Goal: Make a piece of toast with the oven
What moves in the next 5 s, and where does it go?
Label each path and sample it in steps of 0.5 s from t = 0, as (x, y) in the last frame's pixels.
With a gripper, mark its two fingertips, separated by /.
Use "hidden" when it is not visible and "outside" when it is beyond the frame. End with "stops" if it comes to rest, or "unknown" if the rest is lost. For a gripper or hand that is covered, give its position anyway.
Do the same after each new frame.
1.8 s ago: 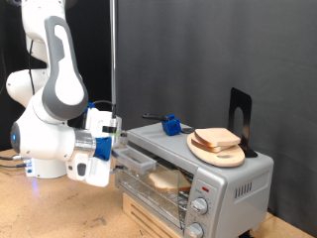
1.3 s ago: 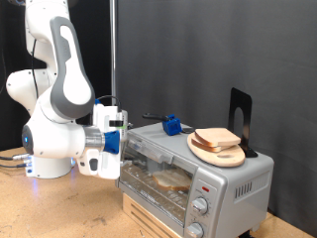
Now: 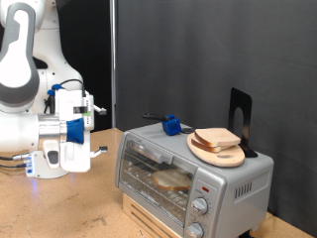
gripper: (106, 146)/(106, 115) (104, 171)/(112, 138) (99, 167)/(106, 135) (98, 173)/(106, 140) (108, 196)/(119, 161) (113, 210)/(126, 174) (131, 233)/(146, 195) outside/(164, 213) outside/(158, 201) outside/(162, 217) outside/(165, 226)

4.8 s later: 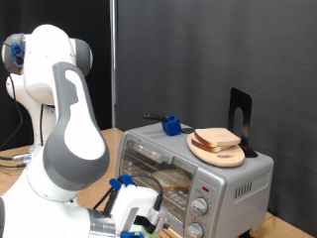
gripper: outside/(165, 228) outside/(177, 226) outside/(190, 228) outside/(197, 225) outside/(198, 221) outside/(199, 224) (195, 236)/(197, 232) (196, 236)/(197, 231) (197, 234)/(196, 229) stops

